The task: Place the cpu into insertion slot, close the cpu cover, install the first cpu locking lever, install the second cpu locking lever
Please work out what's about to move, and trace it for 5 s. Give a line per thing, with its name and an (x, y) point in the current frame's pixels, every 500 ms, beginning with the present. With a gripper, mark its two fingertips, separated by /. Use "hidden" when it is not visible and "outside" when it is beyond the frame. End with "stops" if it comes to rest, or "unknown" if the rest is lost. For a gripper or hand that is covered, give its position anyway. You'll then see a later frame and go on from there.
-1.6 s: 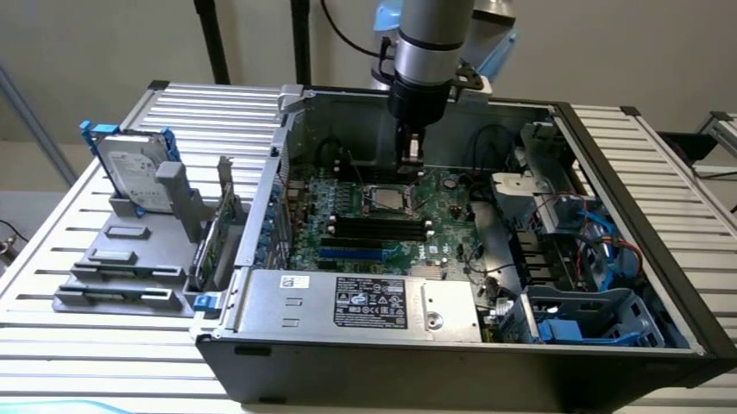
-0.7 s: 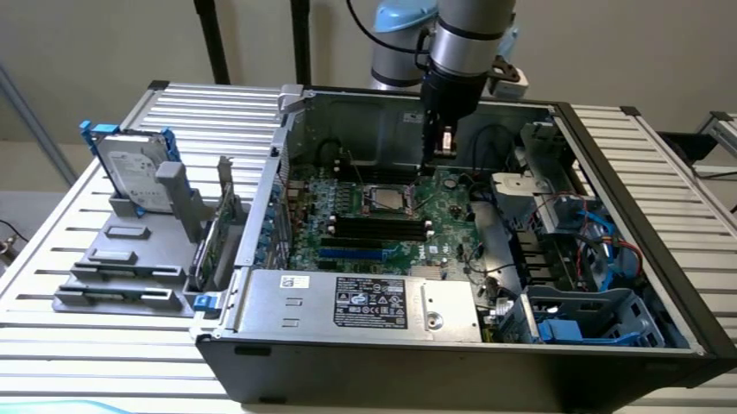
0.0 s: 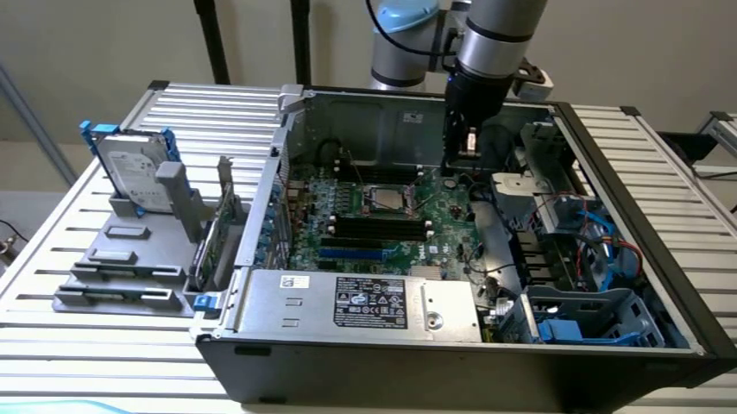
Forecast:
first metal cpu locking lever: (424, 202) (424, 202) (422, 201) (419, 199) (416, 197) (412, 194) (409, 193) (405, 194) (401, 194) (397, 196) (393, 199)
gripper: (445, 177)/(445, 177) (455, 180)/(454, 179) (454, 186)/(454, 185) (447, 189)/(447, 188) (437, 188)/(437, 188) (426, 187)/(426, 187) (413, 187)/(413, 187) (406, 187)/(406, 187) (396, 188)/(396, 188) (381, 190)/(381, 190) (367, 192)/(367, 191)

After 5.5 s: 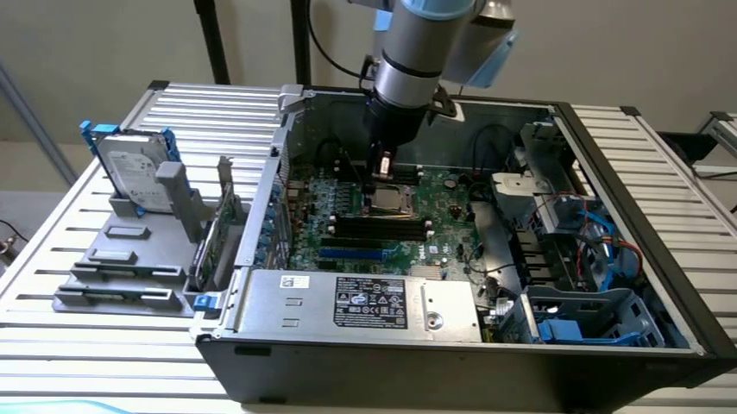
gripper: (366, 194)/(366, 194) (366, 197)/(366, 197) (365, 199)/(365, 199) (365, 201)/(365, 201) (364, 203)/(364, 203) (364, 205)/(364, 205) (364, 202)/(364, 202) (362, 197)/(362, 197) (352, 197)/(352, 197) (342, 197)/(342, 196) (342, 197)/(342, 196)

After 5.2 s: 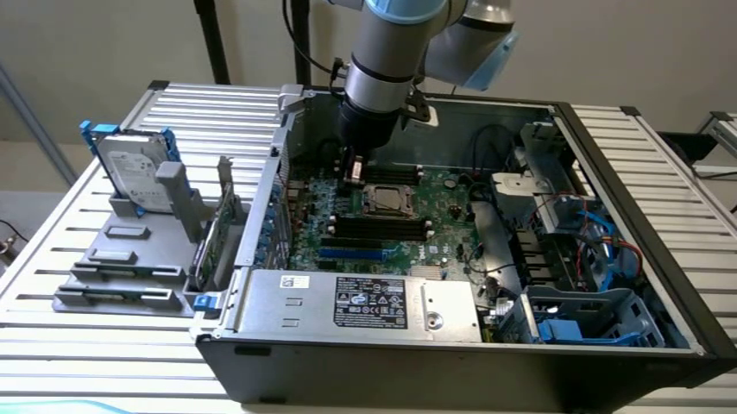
gripper: (342, 197)/(342, 196) (342, 197)/(342, 196) (342, 197)/(342, 196) (338, 196)/(338, 195) (335, 192)/(335, 192) (335, 188)/(335, 188) (334, 184)/(334, 184) (334, 181)/(334, 180) stops

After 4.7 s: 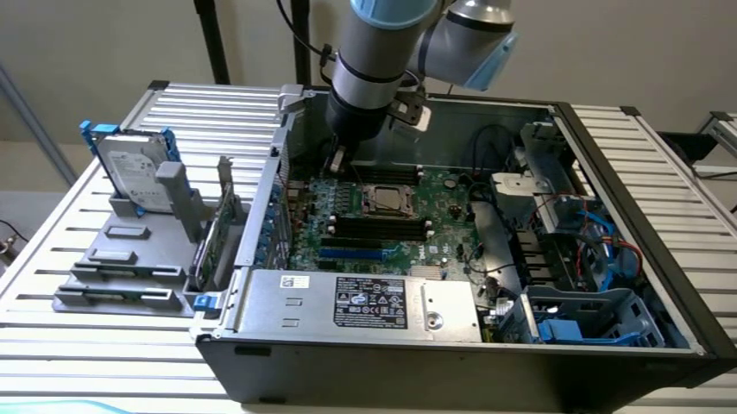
gripper: (336, 177)/(336, 177) (337, 176)/(337, 175) (336, 174)/(336, 174) (335, 173)/(335, 173) (336, 172)/(336, 171) (336, 169)/(336, 169) (337, 166)/(337, 166) (337, 162)/(337, 162) (338, 160)/(338, 159) stops

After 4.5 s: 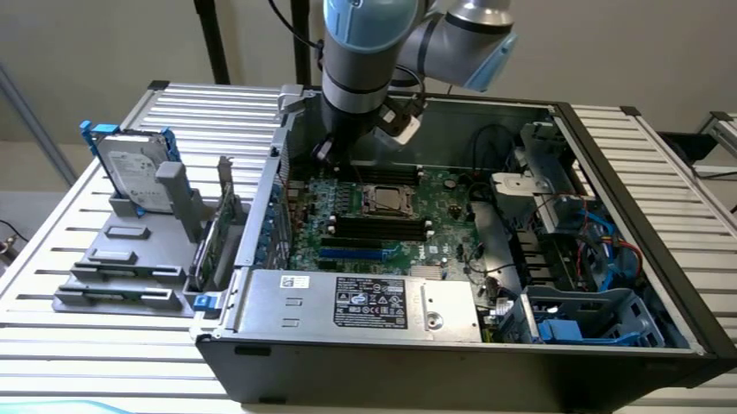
second metal cpu locking lever: (355, 169) (356, 169) (357, 169) (362, 168) (369, 170) (378, 173) stops
gripper: (340, 159)/(341, 159) (342, 159)/(342, 159) (344, 157)/(344, 157) (350, 157)/(350, 156) (362, 157)/(363, 157) (371, 159)/(371, 159) (371, 162)/(371, 162) (371, 167)/(371, 166) (370, 171)/(370, 171) (368, 175)/(368, 175) (367, 177)/(367, 177)

